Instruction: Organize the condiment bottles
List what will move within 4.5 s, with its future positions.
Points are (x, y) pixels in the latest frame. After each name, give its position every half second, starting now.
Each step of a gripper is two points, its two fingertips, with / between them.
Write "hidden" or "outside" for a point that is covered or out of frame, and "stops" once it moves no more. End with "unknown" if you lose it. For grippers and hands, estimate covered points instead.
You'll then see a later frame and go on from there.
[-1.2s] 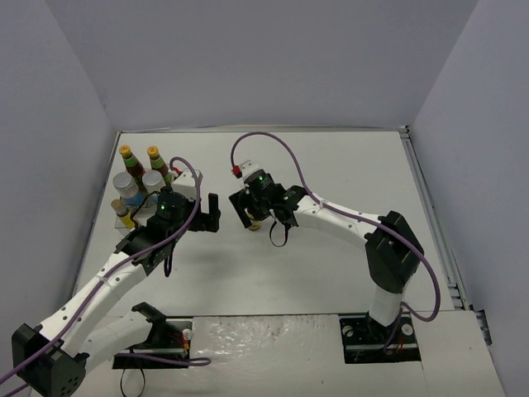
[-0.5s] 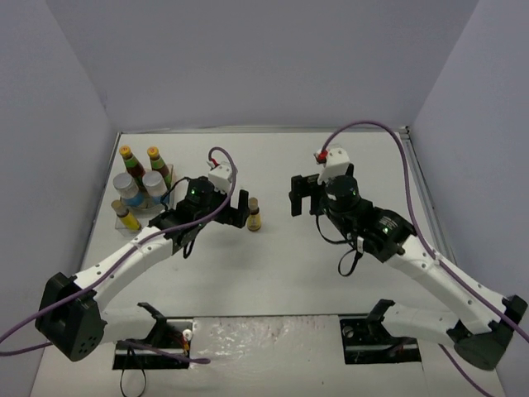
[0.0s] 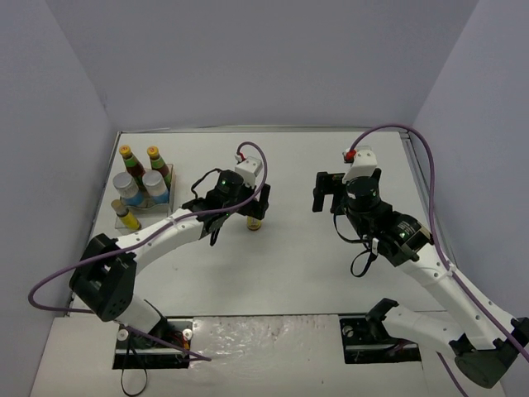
small yellow-label bottle with tan cap: (254, 214) (252, 214) (231, 218) (167, 206) (157, 208) stops
robot's left gripper: (247, 196)/(269, 205) (253, 199)/(262, 203) (237, 204)/(243, 206) (162, 190)/(169, 189) (139, 189)/(146, 186) (151, 202)/(157, 200) (145, 202)/(165, 196) (118, 194)/(151, 185) (94, 238)/(132, 227) (90, 255)/(129, 245)
robot's right gripper: (315, 190)/(348, 187) (317, 191)/(350, 187) (318, 192)/(351, 189) (317, 192)/(350, 189) (316, 193)/(349, 189) (316, 194)/(348, 190) (316, 196)/(349, 193) (329, 194)/(363, 190) (360, 202)/(395, 200) (361, 209)/(396, 208)

